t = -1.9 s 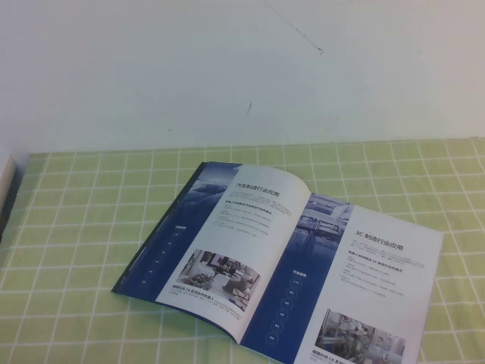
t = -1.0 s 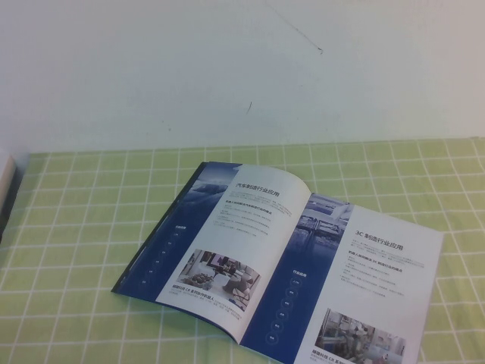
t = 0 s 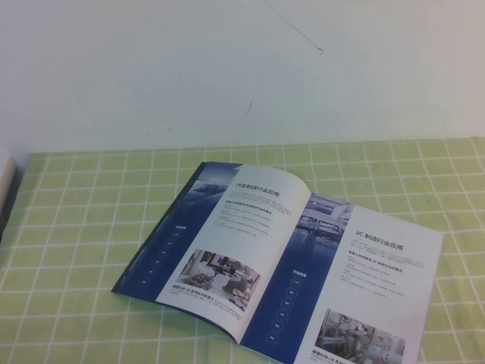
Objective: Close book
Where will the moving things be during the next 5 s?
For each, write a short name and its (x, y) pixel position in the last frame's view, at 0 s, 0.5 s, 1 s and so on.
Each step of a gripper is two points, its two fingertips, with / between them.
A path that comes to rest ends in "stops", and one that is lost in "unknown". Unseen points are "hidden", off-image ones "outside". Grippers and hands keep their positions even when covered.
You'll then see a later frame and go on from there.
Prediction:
blue and white book: (282, 267) (282, 267) (282, 267) (282, 267) (282, 267) (282, 267) (282, 267) (281, 266) (291, 268) (320, 273) (343, 281)
left gripper: outside outside outside outside outside outside (105, 206)/(105, 220) (134, 206)/(131, 218) (190, 222)/(185, 233) (257, 264)/(251, 275) (284, 253)/(275, 264)
right gripper: outside outside outside outside outside outside (455, 259)/(457, 273) (424, 295)/(429, 314) (393, 330)/(400, 354) (393, 329)/(400, 354) (401, 304)/(406, 331)

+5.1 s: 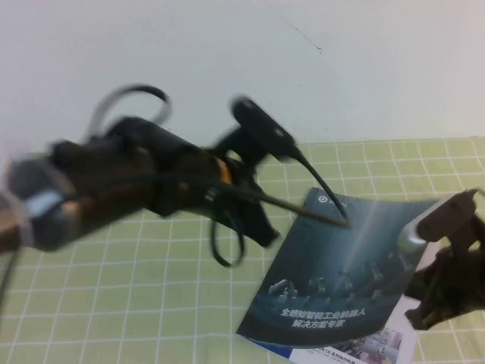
left gripper: (277, 235)/(267, 246) (108, 157)/(100, 175) outside (39, 304)/(48, 308) (42, 308)/(52, 312) (21, 311)/(32, 315) outside outside outside outside outside
right gripper: (405, 292)/(410, 320) (465, 206)/(462, 216) outside outside outside outside outside outside outside outside outside

